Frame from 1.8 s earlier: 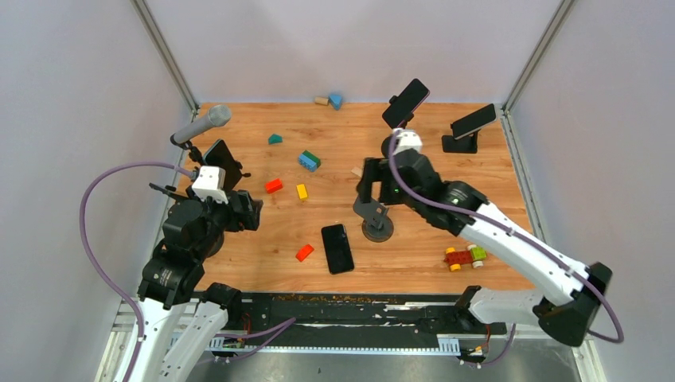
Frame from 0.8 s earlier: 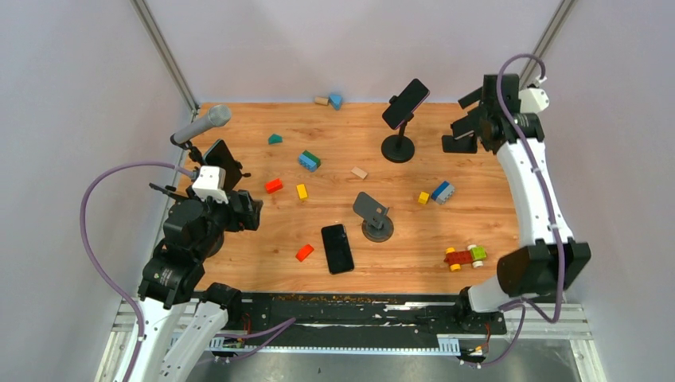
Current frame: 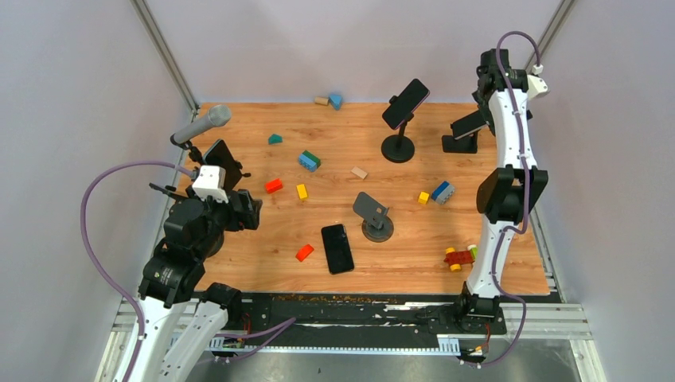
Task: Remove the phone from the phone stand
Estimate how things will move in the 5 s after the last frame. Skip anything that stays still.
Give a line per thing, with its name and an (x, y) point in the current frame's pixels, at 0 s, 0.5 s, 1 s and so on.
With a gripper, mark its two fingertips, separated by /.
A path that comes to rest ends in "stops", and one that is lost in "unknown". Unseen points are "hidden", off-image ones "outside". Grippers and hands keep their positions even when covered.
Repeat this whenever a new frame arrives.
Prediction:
black phone with silver edge: (474, 120) (474, 120) (474, 120) (474, 120) (474, 120) (473, 121) (471, 123) (469, 126) (467, 128) (456, 120) (453, 117)
robot's right gripper: (487, 107)/(500, 133) (484, 105)/(498, 129) (479, 109)/(493, 132) (477, 111)/(491, 133) (477, 110)/(492, 132) (475, 110)/(490, 128) (468, 117)/(482, 131) stops

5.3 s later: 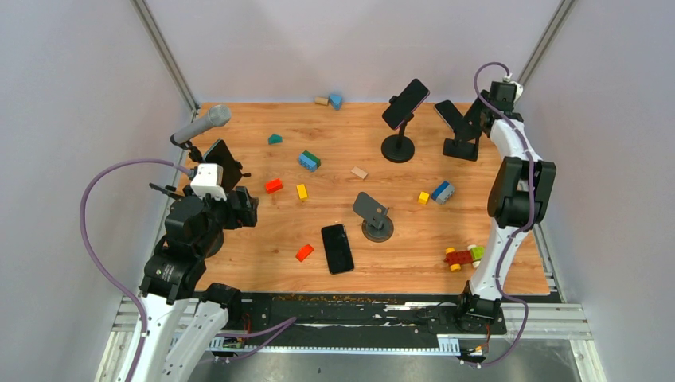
black folding phone stand: (463, 141) (463, 141) (464, 142) (473, 144) (484, 142) (485, 134) (486, 130) (484, 128) (487, 126) (493, 123) (497, 123)
robot's left gripper: (223, 198)/(256, 198) (223, 198)/(256, 198) (211, 200)/(246, 198) stops
robot's right gripper: (471, 118)/(485, 126) (482, 90)/(495, 99) (426, 120)/(437, 129) (458, 129)/(472, 139) (466, 125)/(486, 136) (457, 112)/(480, 121) (455, 109)/(478, 116) (449, 99)/(472, 105) (438, 99)/(459, 106) (455, 114)/(476, 124) (447, 113)/(470, 122)

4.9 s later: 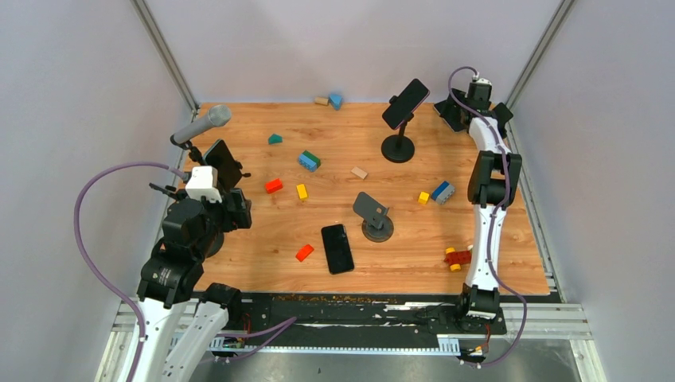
black phone with silver edge: (451, 116) (451, 116) (451, 116) (450, 115) (447, 113) (447, 113) (447, 115) (451, 134) (458, 158) stops
robot's right gripper: (448, 114)/(470, 122) (452, 114)/(475, 123) (453, 114)/(474, 123) (444, 115)/(464, 122) (435, 119)/(459, 122) (441, 124)/(463, 127) (441, 125)/(461, 127) (444, 144)/(463, 149) (459, 159)/(460, 160) (449, 153)/(474, 161) (451, 157)/(478, 164)

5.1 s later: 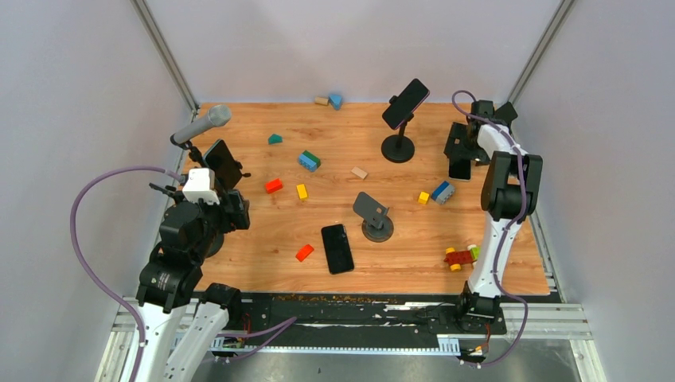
black phone with silver edge: (459, 161) (459, 161) (461, 166) (460, 176) (441, 190) (387, 219) (337, 247) (351, 234) (364, 222) (366, 224) (365, 230)
grey hinged phone stand: (373, 217) (373, 217) (373, 217) (373, 217) (373, 217) (373, 217) (373, 217) (375, 203) (377, 189) (376, 184) (374, 181)
robot's right gripper: (451, 156)/(477, 164) (450, 157)/(473, 163) (450, 157)/(470, 162) (468, 151)/(491, 157) (431, 176)/(454, 181) (361, 214)/(383, 207) (322, 239)/(342, 229) (342, 219)/(363, 210) (355, 214)/(377, 205) (350, 230)/(370, 220) (352, 239)/(373, 231)

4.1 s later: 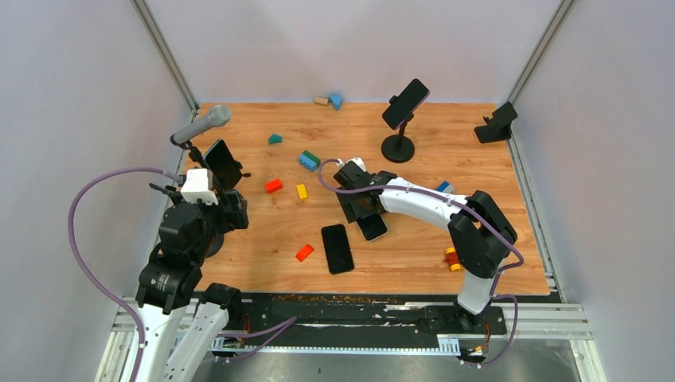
black phone with silver edge: (367, 219) (366, 225) (365, 231) (364, 236) stops
grey hinged phone stand: (378, 186) (376, 183) (374, 181) (372, 178) (372, 178) hidden hidden hidden (386, 168) stops
robot's left gripper: (210, 202)/(244, 200) (210, 202)/(244, 200) (210, 202)/(244, 200) (210, 202)/(244, 200) (210, 202)/(244, 200) (210, 202)/(244, 200) (210, 202)/(244, 200) (210, 202)/(244, 200) (211, 202)/(246, 200) (220, 194)/(254, 197) (189, 186)/(225, 183)
robot's right gripper: (355, 216)/(376, 207) (352, 237)/(372, 227) (352, 238)/(374, 231) (349, 235)/(376, 228) (349, 231)/(379, 223) (333, 205)/(362, 195) (343, 193)/(370, 184) (372, 189)/(399, 182) (341, 207)/(368, 195) (298, 199)/(319, 183) (233, 190)/(249, 162)

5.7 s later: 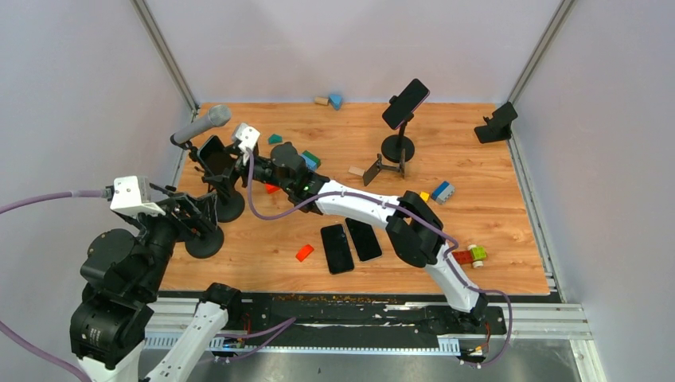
black phone with silver edge: (364, 236) (364, 236) (364, 236) (364, 236) (364, 236) (365, 236) (369, 237) (375, 238) (382, 240) stops
black phone with teal edge: (216, 158) (218, 158) (217, 157) (220, 157) (248, 168) (302, 193) (335, 209) (357, 217) (366, 226) (358, 229) (352, 231)
black clamp stand with round base: (224, 191) (224, 191) (224, 191) (226, 192) (245, 200) (299, 221) (317, 231) (327, 236) (333, 244) (328, 251) (325, 253)
black phone: (337, 248) (337, 248) (337, 248) (337, 248) (338, 248) (339, 249) (344, 251) (350, 253) (356, 254) stops
robot's left gripper: (175, 197)/(213, 192) (172, 197)/(211, 192) (172, 197)/(211, 192) (172, 197)/(211, 192) (173, 198)/(212, 194) (205, 193)/(242, 195) (263, 193)/(288, 209) (290, 199)/(306, 227) (325, 214)/(327, 248) (343, 226)/(340, 258) (347, 230)/(346, 254)
robot's right gripper: (207, 177)/(224, 149) (210, 175)/(229, 147) (214, 173)/(232, 146) (210, 171)/(223, 151) (236, 184)/(249, 163) (294, 211)/(305, 187) (325, 228)/(336, 203) (341, 235)/(352, 209) (351, 245)/(358, 218) (346, 251)/(349, 222) (342, 253)/(343, 224)

